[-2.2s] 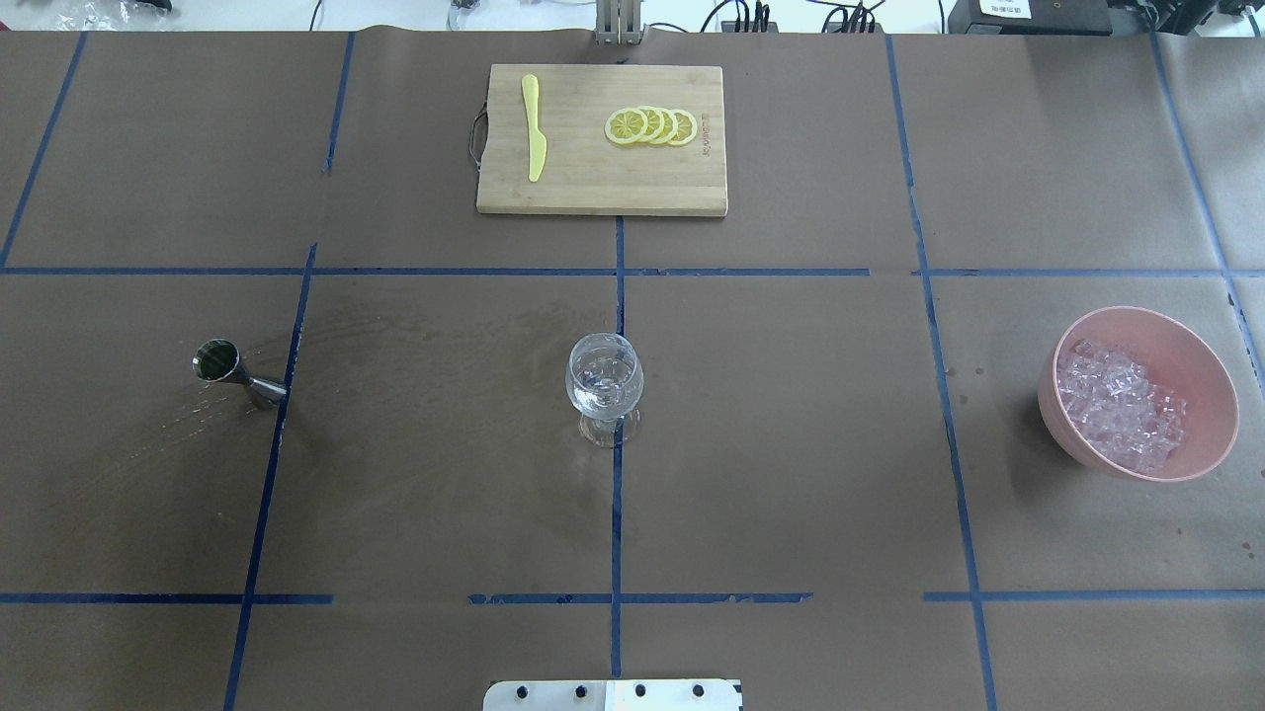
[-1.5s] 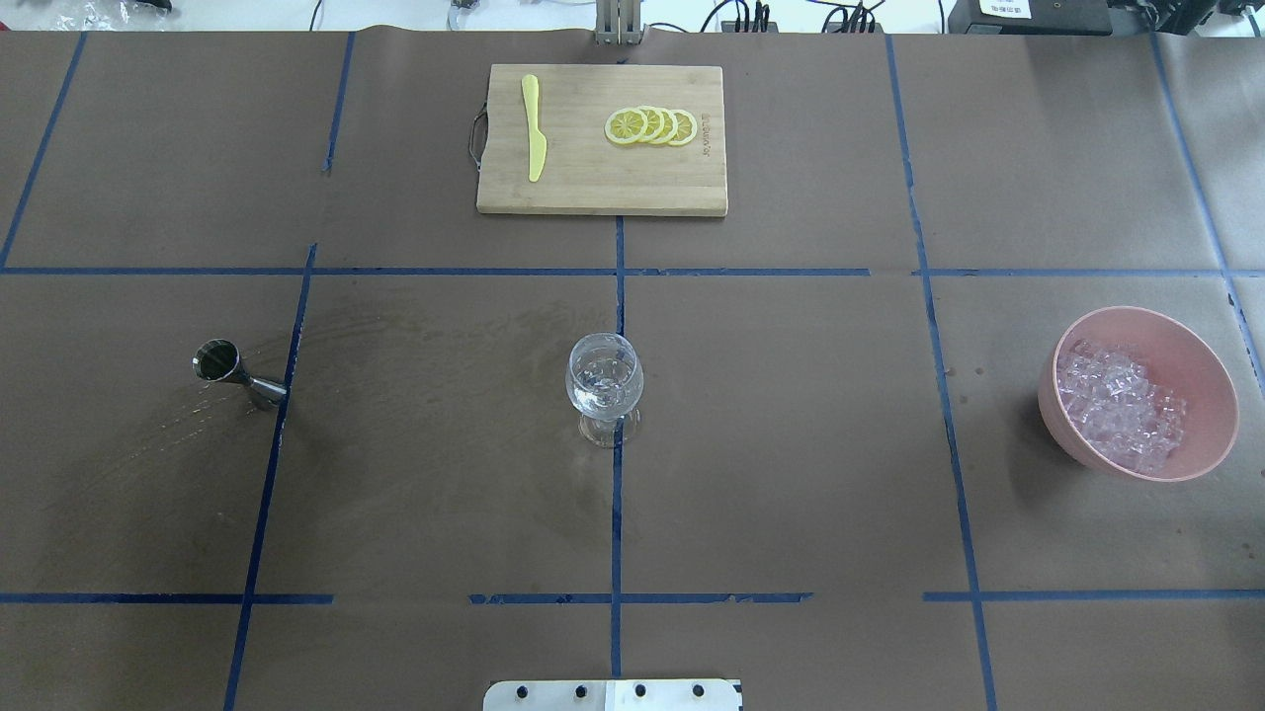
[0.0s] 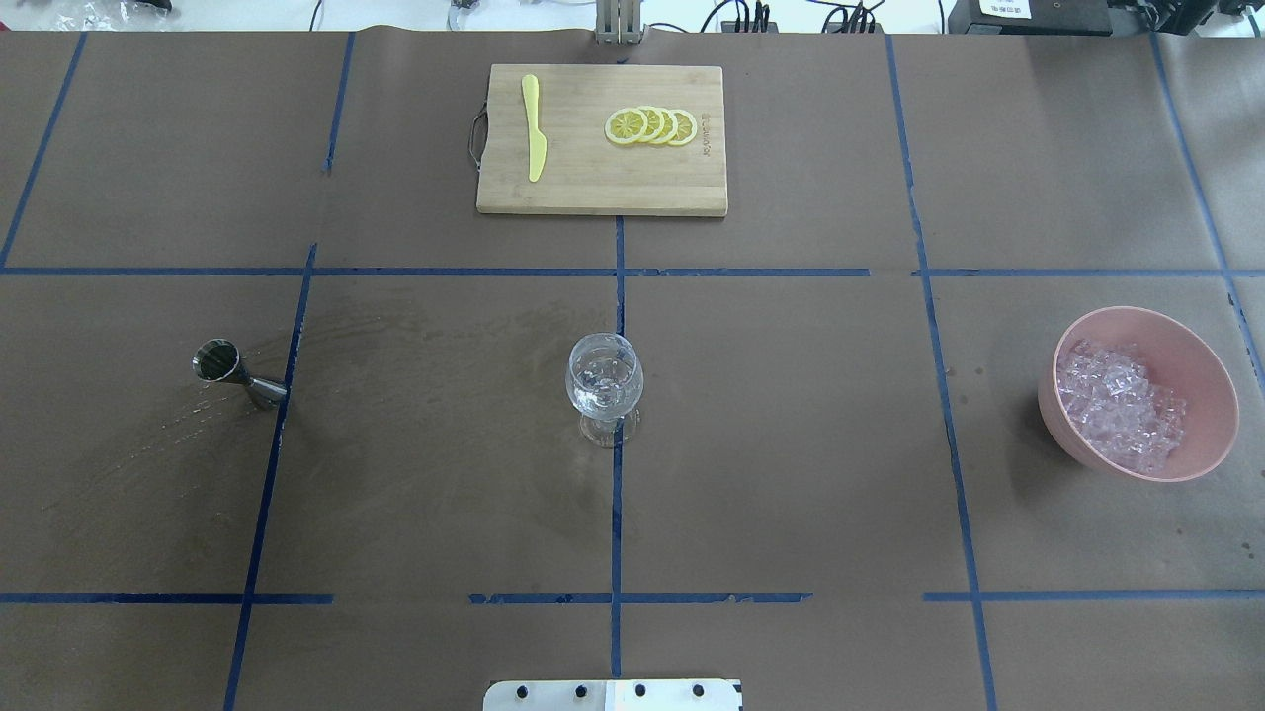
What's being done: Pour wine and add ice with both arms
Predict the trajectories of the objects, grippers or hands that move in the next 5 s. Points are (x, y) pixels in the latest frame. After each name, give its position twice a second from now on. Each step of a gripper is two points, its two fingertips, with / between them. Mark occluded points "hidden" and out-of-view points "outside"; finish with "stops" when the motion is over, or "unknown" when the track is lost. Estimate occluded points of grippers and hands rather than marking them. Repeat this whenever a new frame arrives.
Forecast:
robot's left gripper: outside outside (54, 177)/(129, 207) (129, 262)/(209, 282) (156, 332)/(236, 340) (176, 353)/(254, 359) (198, 365)/(271, 371) (214, 369)/(278, 374) (223, 360)/(267, 363) (221, 363)/(266, 366) (228, 373)/(270, 376)

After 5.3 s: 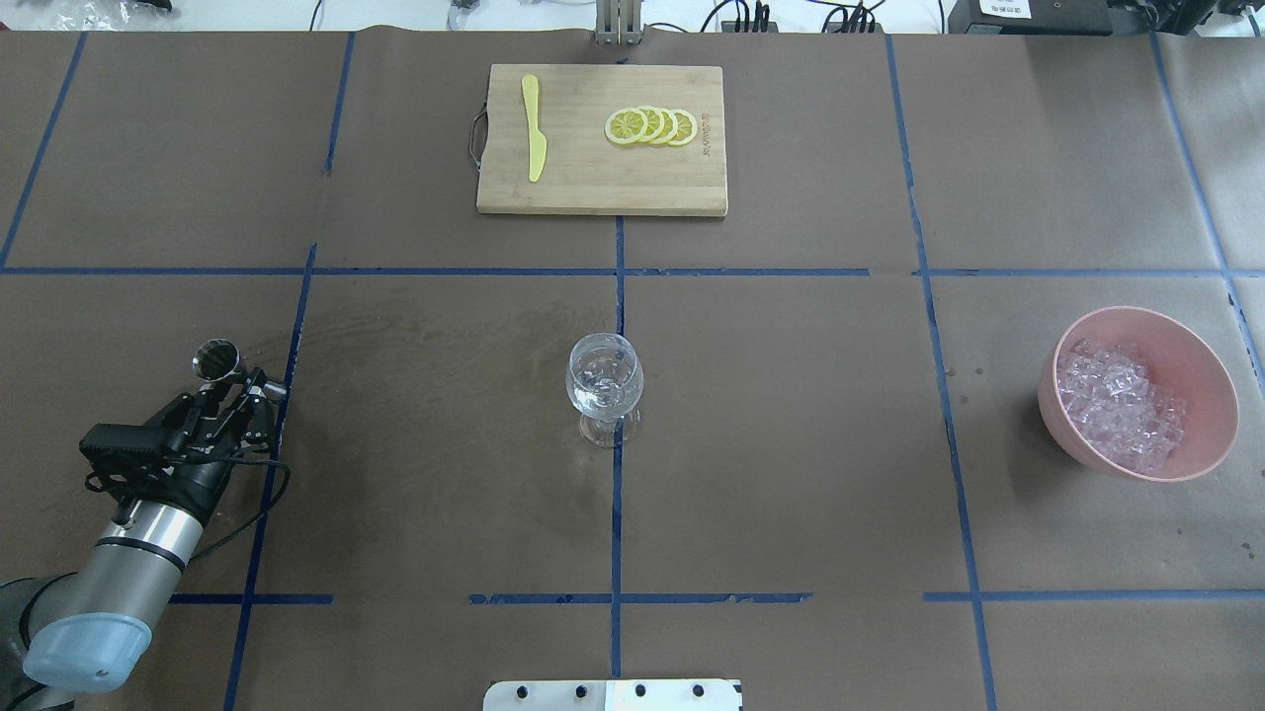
steel jigger: (237, 375) (235, 375) (233, 374) (230, 365) (233, 353) (260, 342) (284, 334) (339, 318) (429, 321) (486, 326) (533, 331)
robot's left gripper: (232, 371)/(262, 373) (235, 374)/(260, 375) (238, 373)/(255, 374) (235, 369)/(252, 370) (237, 352)/(253, 355) (269, 338)/(287, 344) (288, 330)/(306, 337) (340, 315)/(359, 324) (429, 315)/(448, 325) (494, 326)/(511, 338) (530, 329)/(546, 342)

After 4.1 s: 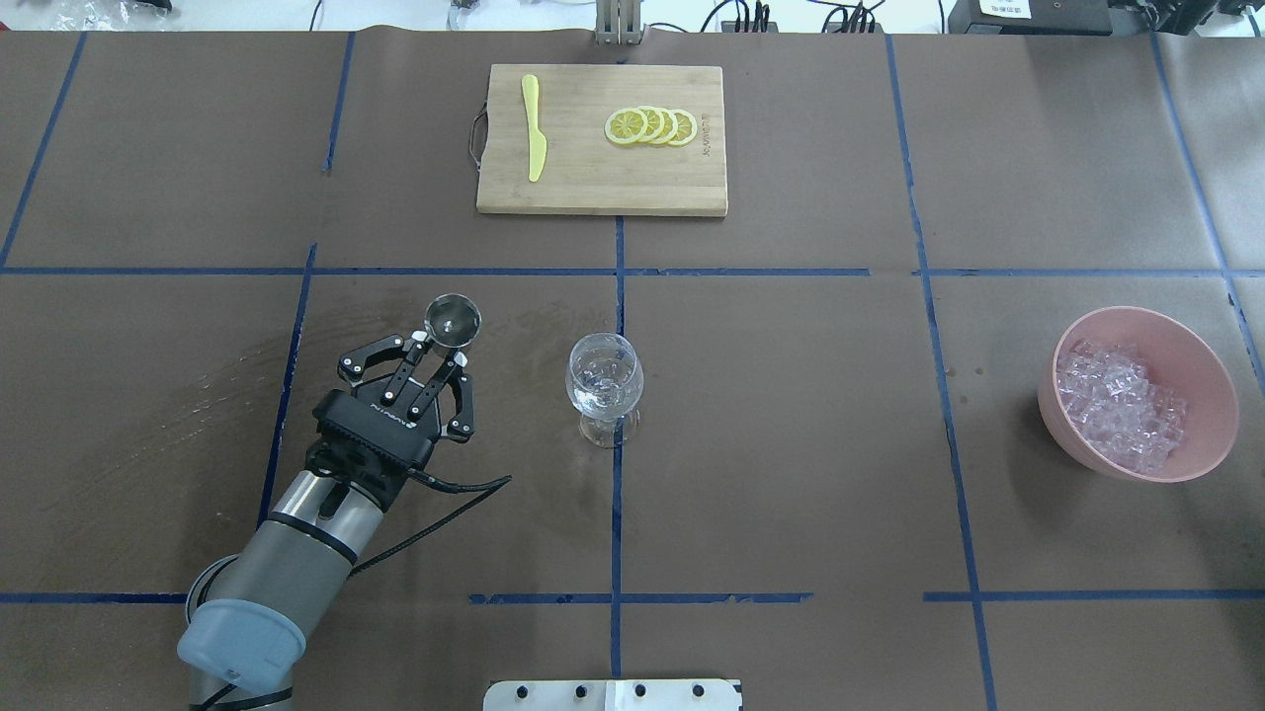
steel jigger: (451, 322) (497, 327) (539, 331) (534, 321) (534, 313) (535, 309) (537, 303) (536, 297) (535, 288) (512, 282) (447, 297)
robot's left gripper: (444, 320)/(462, 331) (513, 326)/(529, 338) (529, 328)/(544, 341) (520, 305)/(534, 319) (523, 296)/(533, 310) (526, 291)/(533, 305) (528, 279)/(531, 292) (529, 276)/(532, 290) (527, 272)/(531, 286) (521, 259)/(527, 274) (448, 264)/(458, 279)

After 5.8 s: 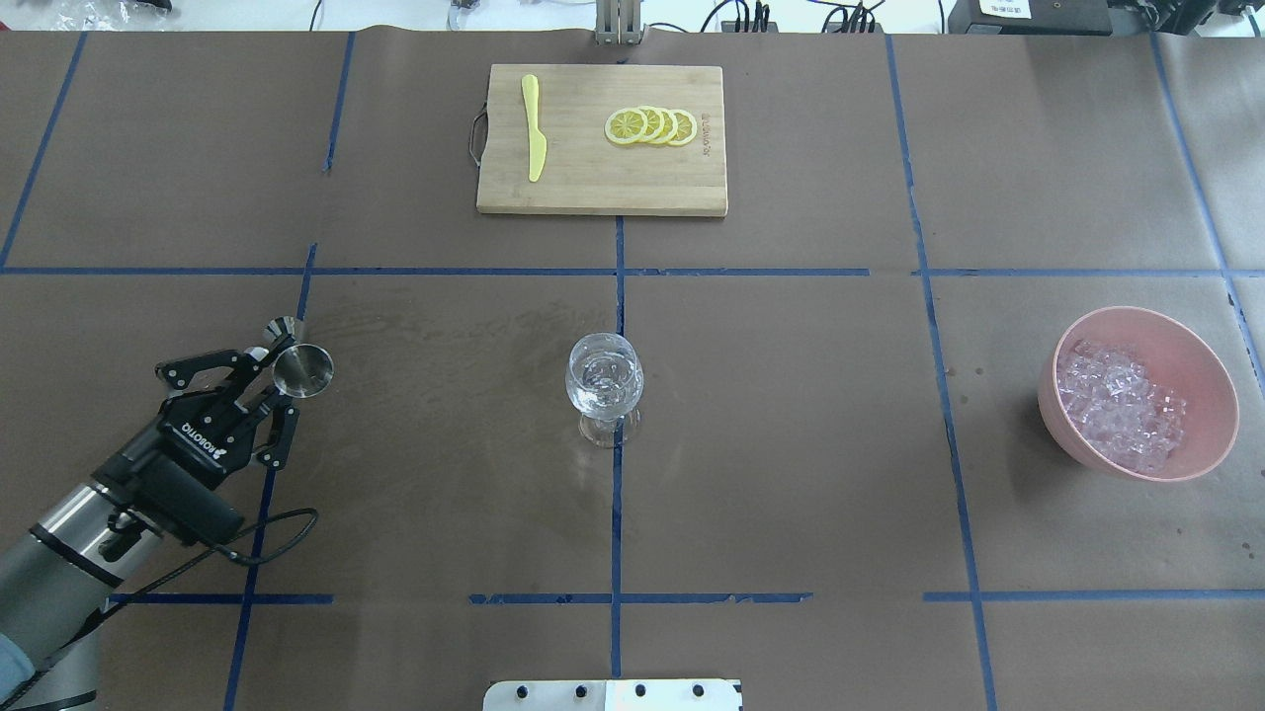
steel jigger: (298, 361) (245, 381) (214, 367) (196, 363) (200, 370) (204, 374) (211, 372) (220, 373) (228, 379) (235, 390) (242, 394)
robot's left gripper: (296, 337)/(311, 352) (257, 375)/(272, 389) (227, 365)/(242, 376) (202, 359)/(217, 367) (208, 371)/(223, 376) (208, 372)/(224, 377) (215, 367)/(230, 372) (229, 373)/(244, 379) (234, 379)/(250, 384) (242, 388)/(257, 394) (251, 394)/(265, 400)

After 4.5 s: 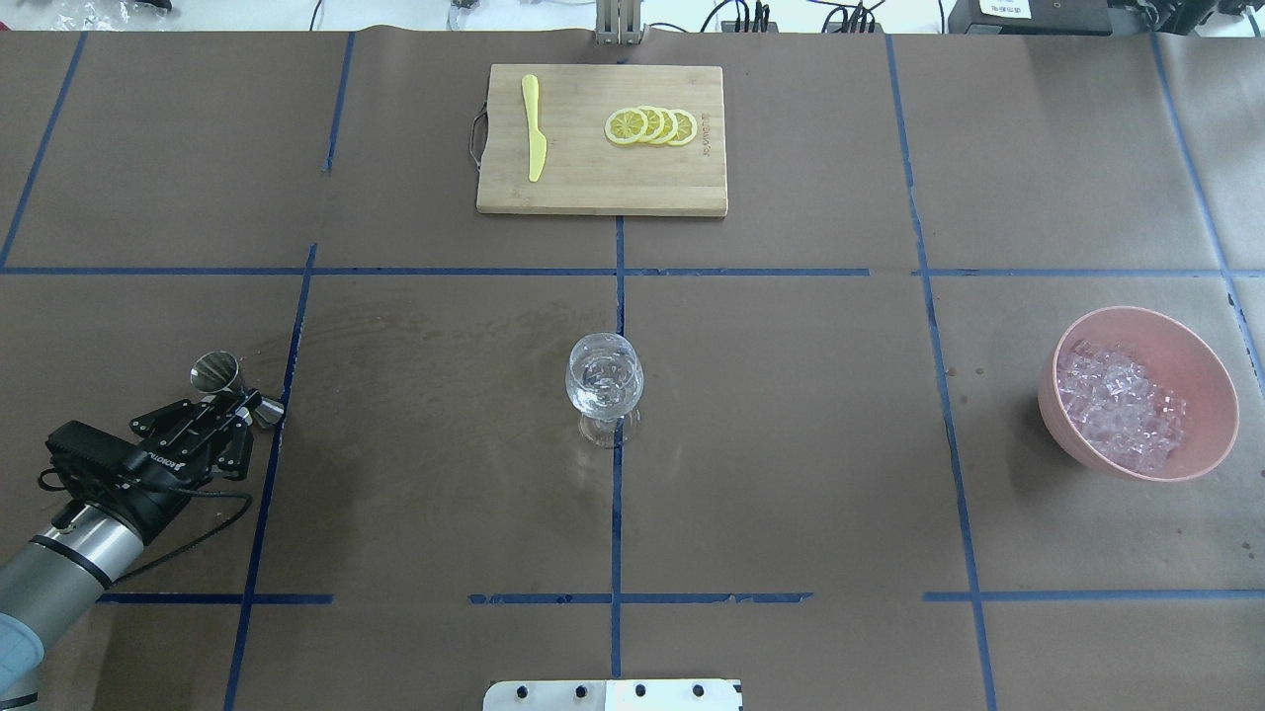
robot's left gripper: (243, 388)/(258, 394) (251, 394)/(265, 400) (248, 394)/(264, 401) (234, 390)/(273, 407) (205, 376)/(273, 402) (176, 346)/(250, 374) (155, 300)/(230, 336) (91, 179)/(168, 229) outside/(17, 112) outside outside

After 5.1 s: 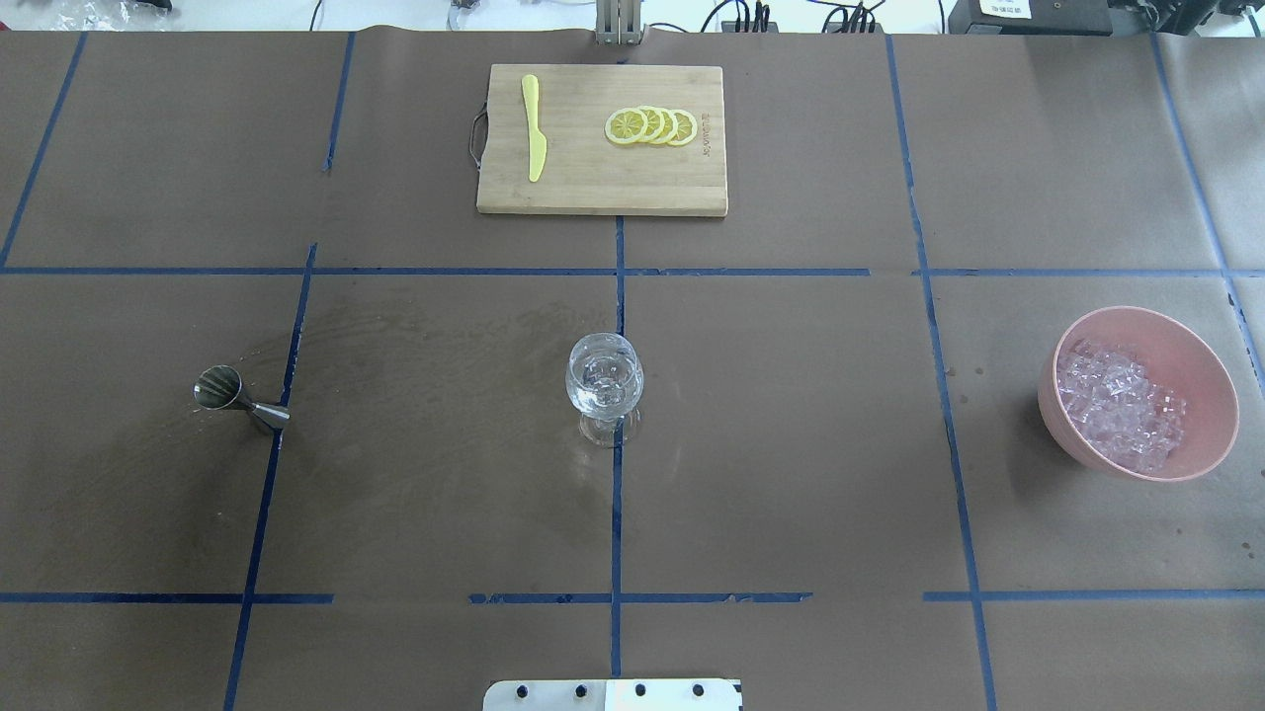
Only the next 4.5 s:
clear ice cube: (1111, 391) (1111, 391) (1111, 391) (1111, 391) (1111, 391) (1111, 391) (1111, 391) (1083, 369) (1015, 314) (946, 260)
robot's right gripper: outside outside (1128, 298)/(1206, 298) (1100, 350)/(1164, 343) (1105, 376)/(1160, 365) (1095, 387)/(1144, 375) (1098, 389)/(1138, 379) (1109, 388)/(1129, 383) (1089, 354)/(1110, 348) (956, 268)/(978, 264)

